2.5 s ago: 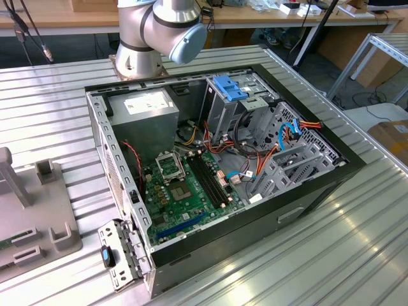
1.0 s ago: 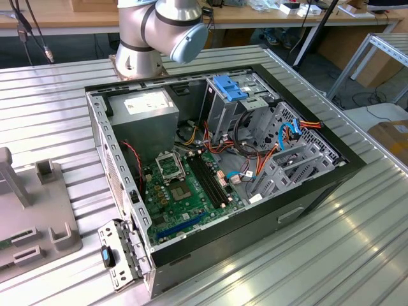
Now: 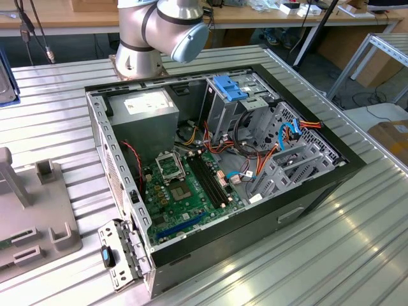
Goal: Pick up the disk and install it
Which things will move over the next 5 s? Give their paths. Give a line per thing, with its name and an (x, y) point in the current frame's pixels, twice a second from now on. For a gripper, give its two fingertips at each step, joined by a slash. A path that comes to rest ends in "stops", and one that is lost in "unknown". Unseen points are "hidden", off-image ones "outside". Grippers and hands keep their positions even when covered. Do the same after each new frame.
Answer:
hard disk in blue caddy: (6, 80) (8, 72) (9, 65) (10, 62) (11, 59) (12, 56) (13, 53) (14, 51) (16, 50) (17, 48) (18, 46)

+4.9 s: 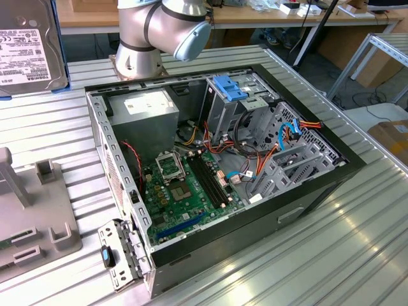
hard disk in blue caddy: (18, 47) (19, 46) (21, 45) (27, 44) (32, 43) (36, 43) (43, 42) (51, 42) (61, 41) (72, 40) (83, 40)
gripper: outside outside outside outside outside/(1, 5) outside/(1, 5) outside/(5, 5) outside/(23, 4) outside/(38, 4) outside/(52, 4) outside/(65, 4)

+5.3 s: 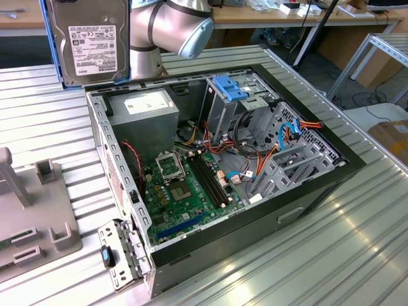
hard disk in blue caddy: (91, 40) (101, 39) (111, 39) (122, 38) (131, 38) (135, 38) (139, 37) (144, 37) (147, 37) (150, 37) (153, 36)
gripper: outside/(70, 3) outside/(76, 3) outside/(94, 3) outside/(109, 3) outside/(116, 3) outside/(123, 3) outside/(126, 3) outside/(134, 3) outside/(136, 3) outside/(139, 2) outside/(142, 2)

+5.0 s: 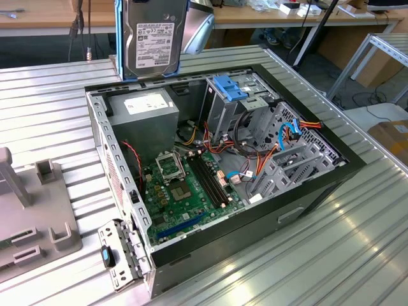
hard disk in blue caddy: (153, 36) (153, 36) (155, 36) (157, 36) (159, 36) (161, 36) (163, 36) (163, 36) (163, 36) (166, 36) (169, 36)
gripper: outside/(142, 2) outside/(143, 2) outside/(145, 2) outside/(148, 2) outside/(151, 2) outside/(152, 2) outside/(153, 2) outside/(153, 2) outside/(154, 2) outside/(157, 2) outside/(161, 3)

